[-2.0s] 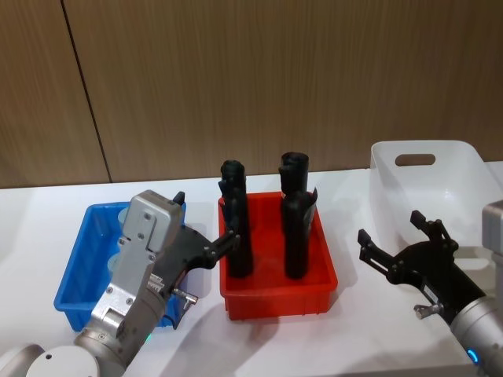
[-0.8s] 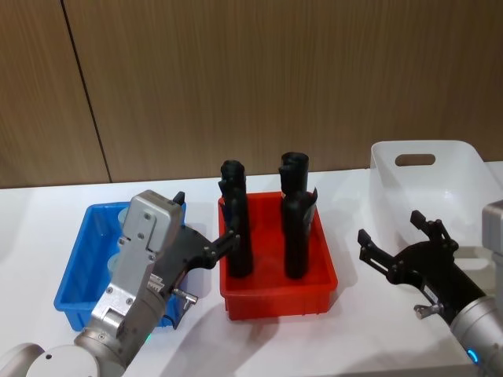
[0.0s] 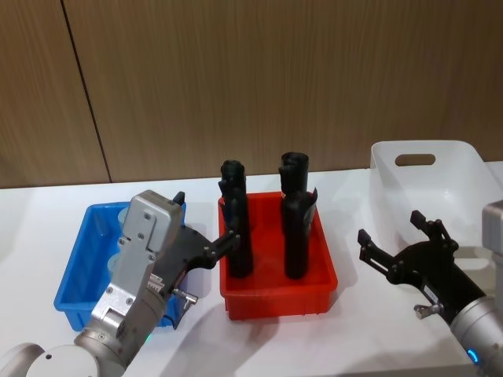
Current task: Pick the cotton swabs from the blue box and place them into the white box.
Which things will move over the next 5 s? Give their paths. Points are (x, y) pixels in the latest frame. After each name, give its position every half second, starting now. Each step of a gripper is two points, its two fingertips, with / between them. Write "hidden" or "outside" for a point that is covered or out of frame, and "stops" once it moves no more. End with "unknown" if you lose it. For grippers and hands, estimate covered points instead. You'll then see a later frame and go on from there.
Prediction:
robot's left gripper: (181, 200)/(232, 224) (181, 200)/(232, 224) (169, 203)/(219, 225) (133, 213)/(183, 228) (103, 228)/(153, 236) (90, 246)/(140, 249) (91, 253)/(139, 255) (95, 257)/(142, 259) (104, 260)/(149, 263) (109, 263)/(151, 266) (111, 265)/(140, 267)

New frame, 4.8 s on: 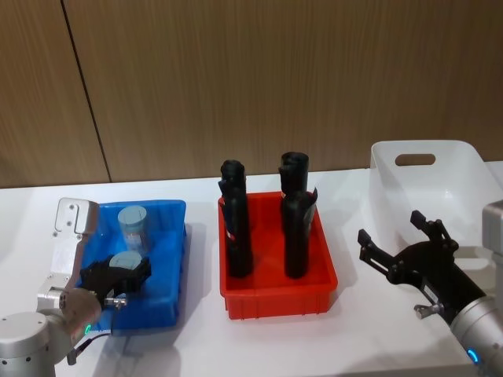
cotton swab jar with light blue lid: (128, 274) (125, 263) (136, 239) (163, 213) (192, 203) (219, 201) (246, 199) (259, 196) (267, 190) (279, 186) (286, 186)
robot's left gripper: (113, 264)/(144, 267) (109, 257)/(139, 259) (118, 219)/(149, 226) (150, 191)/(180, 202) (185, 177)/(213, 194) (222, 171)/(247, 193) (242, 171)/(265, 196) (248, 172)/(270, 196) (256, 162)/(278, 184) (271, 160)/(293, 180) (278, 160)/(300, 180)

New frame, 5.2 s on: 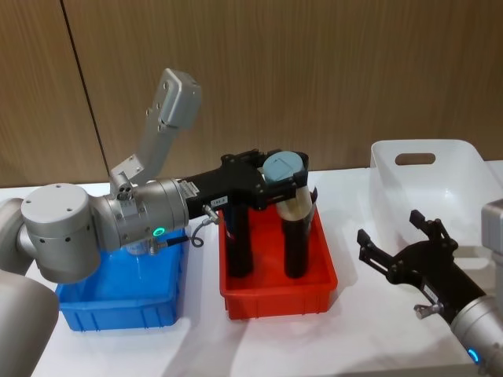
cotton swab jar with light blue lid: (288, 186) (289, 186) (289, 186) (289, 186) (289, 186) (289, 186) (289, 186) (289, 186) (290, 185) (291, 181) (295, 177)
robot's right gripper: (360, 232)/(411, 213) (347, 229)/(396, 204) (323, 224)/(368, 195) (294, 223)/(335, 193) (276, 219)/(316, 188) (276, 214)/(315, 184) (275, 211)/(313, 181) (274, 210)/(311, 180) (274, 204)/(308, 178) (277, 198)/(304, 177) (277, 194)/(305, 174)

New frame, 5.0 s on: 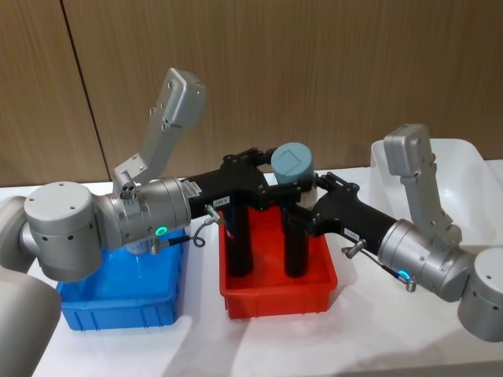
cotton swab jar with light blue lid: (295, 177) (295, 175) (304, 175) (332, 169) (375, 155) (417, 146) (431, 232) stops
robot's left gripper: (278, 158)/(307, 184) (275, 156)/(308, 185) (275, 155)/(308, 185) (275, 155)/(308, 185) (275, 155)/(308, 185) (275, 155)/(308, 185) (275, 155)/(308, 185) (275, 155)/(308, 185) (275, 155)/(308, 185) (273, 157)/(307, 186) (253, 169)/(291, 198)
robot's right gripper: (277, 194)/(305, 174) (276, 192)/(304, 172) (286, 193)/(314, 174) (315, 184)/(343, 168) (359, 166)/(388, 154) (401, 161)/(431, 151) (418, 173)/(457, 162) (425, 177)/(465, 166) (427, 178)/(467, 167) (426, 179)/(467, 168) (419, 186)/(460, 174)

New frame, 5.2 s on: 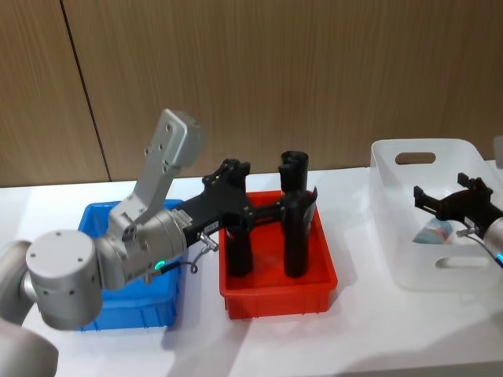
robot's left gripper: (245, 173)/(285, 202) (222, 184)/(266, 211) (199, 193)/(247, 219) (182, 200)/(233, 224) stops
robot's right gripper: (415, 189)/(457, 176) (403, 199)/(447, 184) (390, 209)/(435, 193) (376, 220)/(423, 203) (364, 230)/(413, 212) (361, 232)/(412, 214) (361, 232)/(412, 214) (360, 233)/(409, 214) (353, 240)/(393, 217) (341, 236)/(373, 212) (312, 227)/(341, 202)

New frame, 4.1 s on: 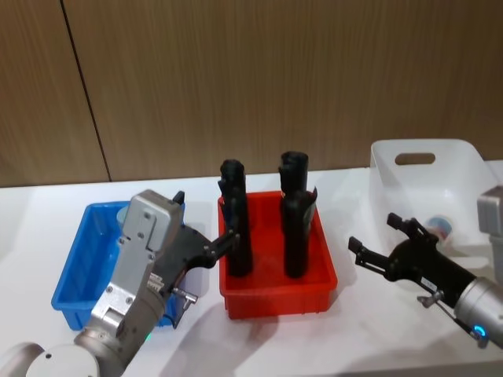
black trash bag roll: (297, 234) (297, 234) (297, 234) (297, 234) (297, 234) (297, 234) (297, 234) (296, 227) (304, 199) (326, 144) (365, 104)
robot's right gripper: (352, 240)/(389, 217) (334, 233)/(365, 209) (306, 224)/(335, 200) (293, 220)/(321, 196) (289, 218)/(317, 195) (288, 216)/(315, 193) (282, 212)/(302, 193) (281, 205)/(296, 192) (286, 178)/(301, 164) (315, 112)/(333, 98) (360, 70)/(382, 55)

